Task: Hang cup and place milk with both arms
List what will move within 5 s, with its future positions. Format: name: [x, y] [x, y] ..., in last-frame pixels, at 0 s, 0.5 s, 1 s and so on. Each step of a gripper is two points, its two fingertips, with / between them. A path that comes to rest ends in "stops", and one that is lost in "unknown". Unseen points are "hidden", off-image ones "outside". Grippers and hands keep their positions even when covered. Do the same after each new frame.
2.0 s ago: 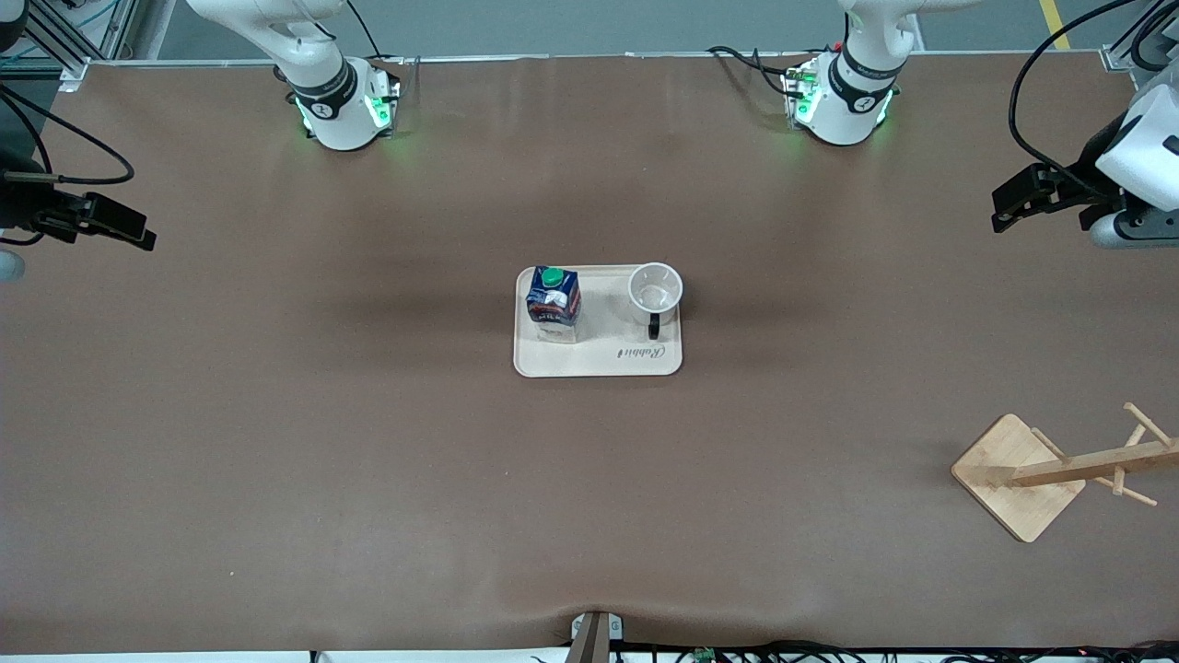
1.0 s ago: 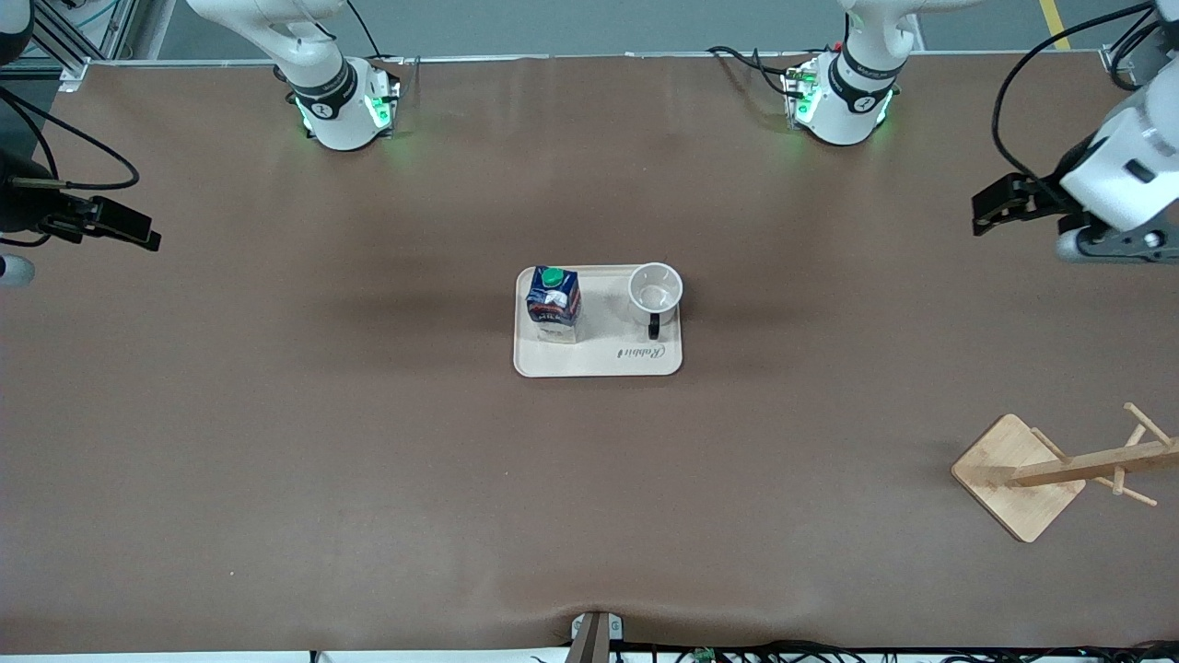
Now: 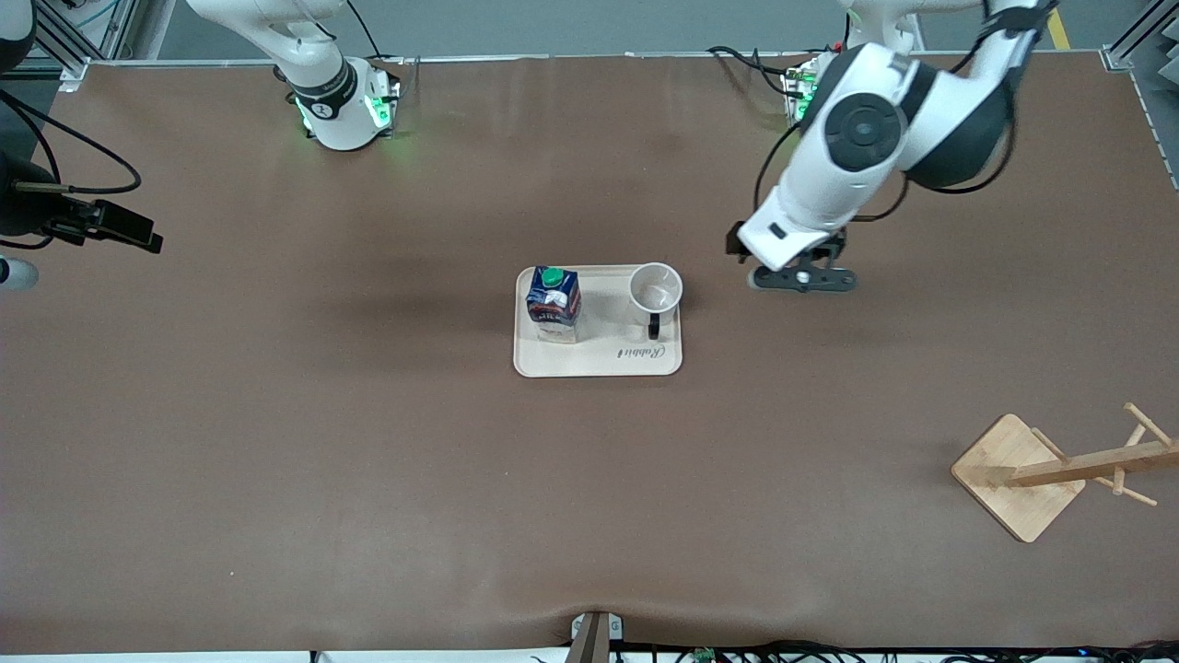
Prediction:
white smiley mug: [656, 293] [656, 293] [656, 293] [668, 304] [681, 317] [711, 327] [815, 323] [920, 305] [1000, 297] [1056, 312] [1082, 337]
robot's left gripper: [744, 256]/[803, 259] [671, 257]/[722, 256] [658, 280]/[692, 278] [670, 290]/[672, 290] [684, 309]/[687, 309] [740, 317]/[743, 316] [849, 319]/[853, 318] [951, 307]/[955, 308] [1035, 298]/[1039, 298] [1085, 316]/[1089, 317] [1107, 343]/[1111, 344]
robot's right gripper: [86, 238]/[156, 245] [85, 238]/[155, 245] [86, 238]/[157, 246] [85, 239]/[156, 246] [87, 240]/[157, 247] [90, 242]/[160, 249] [105, 252]/[175, 258] [178, 277]/[244, 277] [350, 300]/[410, 309] [481, 285]/[535, 300] [534, 275]/[586, 290]

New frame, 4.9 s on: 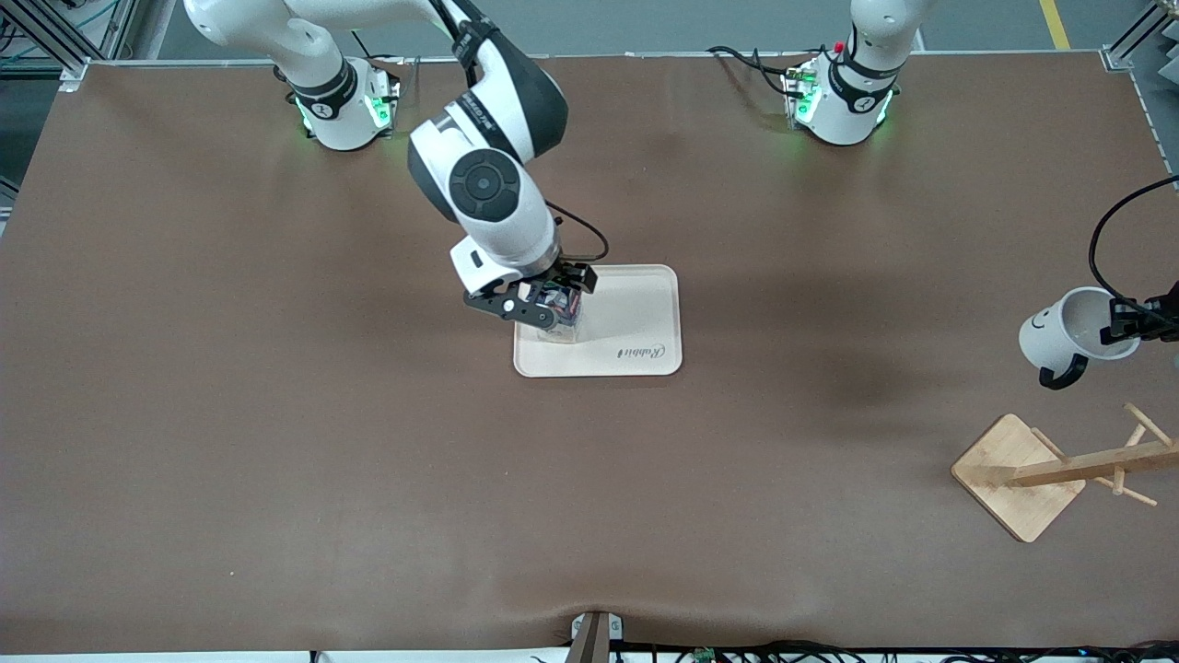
white smiley mug: [1076, 333] [1098, 344] [1122, 354] [1131, 357] [1128, 364] [1126, 371] [1130, 376] [1134, 382] [1135, 389] [1123, 403] [1111, 418]
blue and white milk carton: [553, 302] [553, 302] [547, 311] [477, 319] [349, 334] [239, 347] [239, 342] stops
robot's left gripper: [1106, 337]/[1110, 338] [1130, 351]/[1134, 352] [1159, 360]/[1163, 361] [1170, 365]/[1174, 365] [1177, 377]/outside [1153, 371]/[1157, 372] [1137, 364]/[1141, 365] [1161, 376]/[1165, 377] outside [1166, 407]/outside [1128, 385]/outside
robot's right gripper: [525, 274]/[578, 288] [530, 283]/[579, 298] [523, 293]/[558, 305] [453, 301]/[487, 311] [271, 336]/[308, 343] [186, 344]/[221, 346] [182, 338]/[226, 341] [179, 334]/[233, 338] [168, 332]/[224, 335] [128, 337]/[192, 338] [92, 307]/[163, 305]

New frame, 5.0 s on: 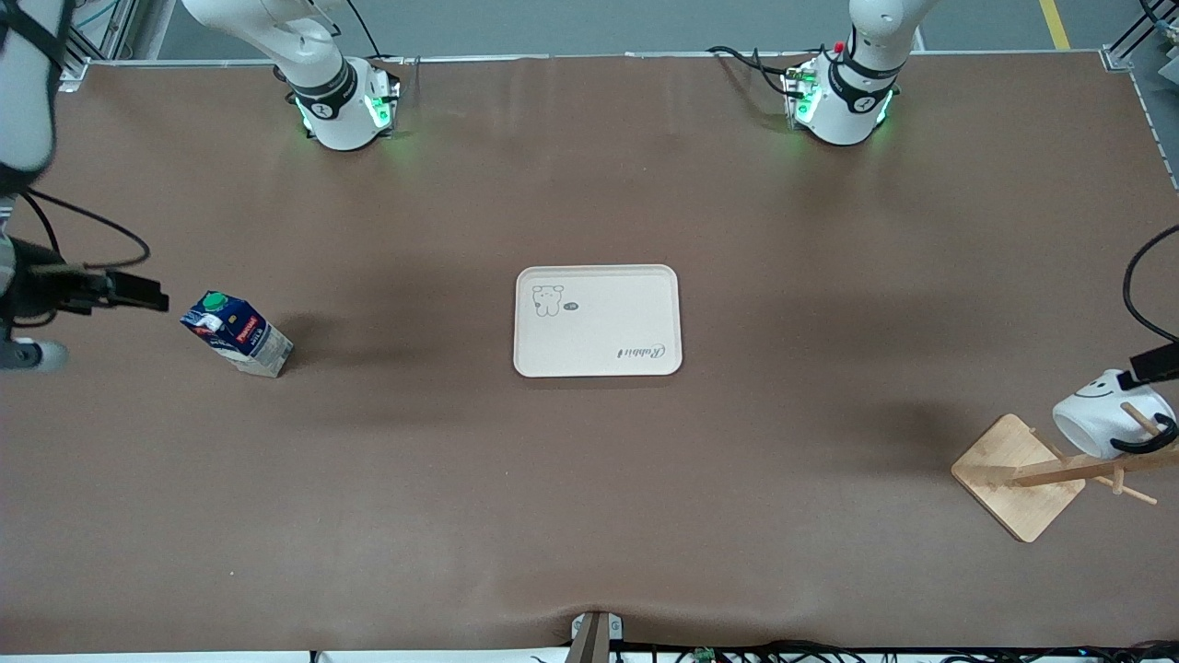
robot's left gripper: [1128, 385]/outside [1073, 317]/[1146, 307] [1048, 291]/[1126, 281] [1021, 248]/[1110, 238] [1014, 194]/[1102, 182] [1033, 169]/[1120, 154] [1024, 170]/[1110, 156] [1022, 171]/[1108, 157] [1008, 192]/[1091, 180] [1000, 194]/[1081, 188] [1001, 196]/[1081, 189]
robot's right gripper: [92, 307]/[163, 305] [67, 261]/[141, 253] [62, 257]/[135, 250] [51, 247]/[125, 241] [65, 240]/[140, 232] stops

